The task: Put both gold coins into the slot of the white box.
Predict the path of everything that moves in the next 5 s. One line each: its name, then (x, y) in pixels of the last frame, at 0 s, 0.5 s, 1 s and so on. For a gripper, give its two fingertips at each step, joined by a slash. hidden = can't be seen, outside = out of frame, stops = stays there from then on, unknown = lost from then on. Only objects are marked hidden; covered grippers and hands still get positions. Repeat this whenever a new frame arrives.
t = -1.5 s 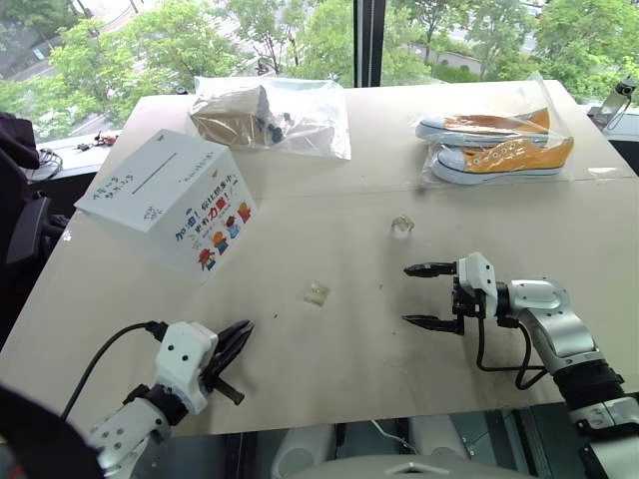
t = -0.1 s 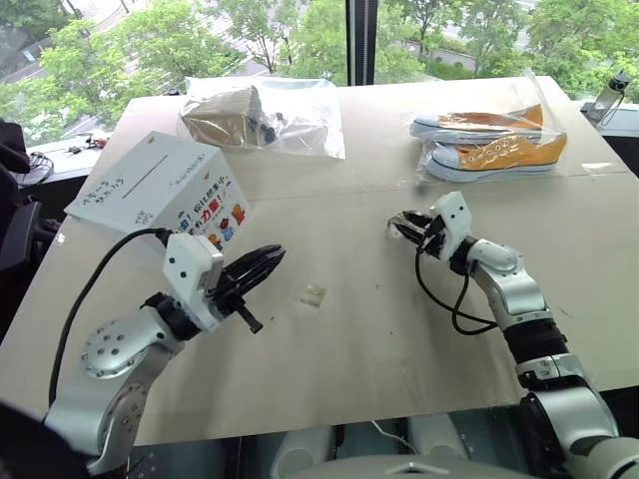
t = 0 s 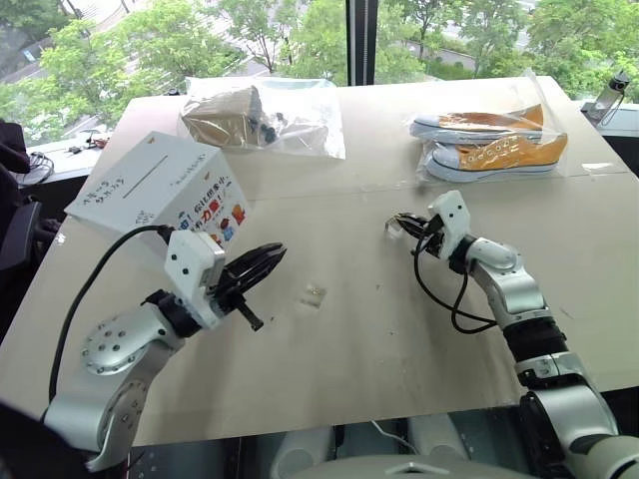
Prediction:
gold coin: (393, 221) (376, 188) (359, 156) (353, 160) (352, 162) (318, 138) (183, 116) (127, 167) (104, 183) (115, 184) (121, 188)
left gripper: (282, 243)/(287, 249) (306, 198)/(310, 202) (330, 152)/(333, 155) (343, 155)/(347, 158) (348, 162)/(352, 164) (318, 138)/(321, 140) (180, 112)/(186, 116) (123, 162)/(128, 166) (100, 178)/(105, 181) (111, 180)/(116, 183) (121, 185)/(126, 189)
right gripper: (398, 215)/(394, 219) (381, 182)/(377, 186) (363, 149)/(360, 153) (355, 153)/(352, 157) (356, 153)/(353, 157) (352, 161)/(349, 172) (359, 135)/(348, 163) (346, 135)/(335, 168) (345, 140)/(334, 173) stops

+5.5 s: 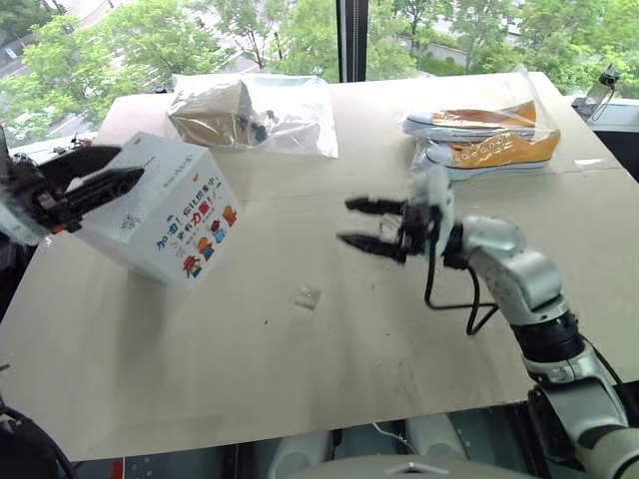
gold coin: (309, 293) (309, 293) (309, 293) (304, 284) (280, 241) (277, 235) (213, 217) (134, 194) (94, 187) (105, 189) hidden
left gripper: (122, 149)/(145, 170) (232, 293)/(248, 321) (230, 313)/(246, 341) (233, 299)/(250, 326) (253, 219)/(270, 232) (276, 211)/(281, 215) (214, 194)/(219, 198) (137, 174)/(142, 177) (101, 171)/(105, 174) (112, 173)/(117, 176) (124, 181)/(138, 189)
right gripper: (345, 203)/(336, 236) (316, 268)/(313, 302) (310, 280)/(310, 296) (305, 280)/(303, 286) (288, 236)/(284, 242) (280, 228)/(276, 235) (283, 203)/(274, 224) (288, 173)/(272, 211) (291, 155)/(271, 203) stops

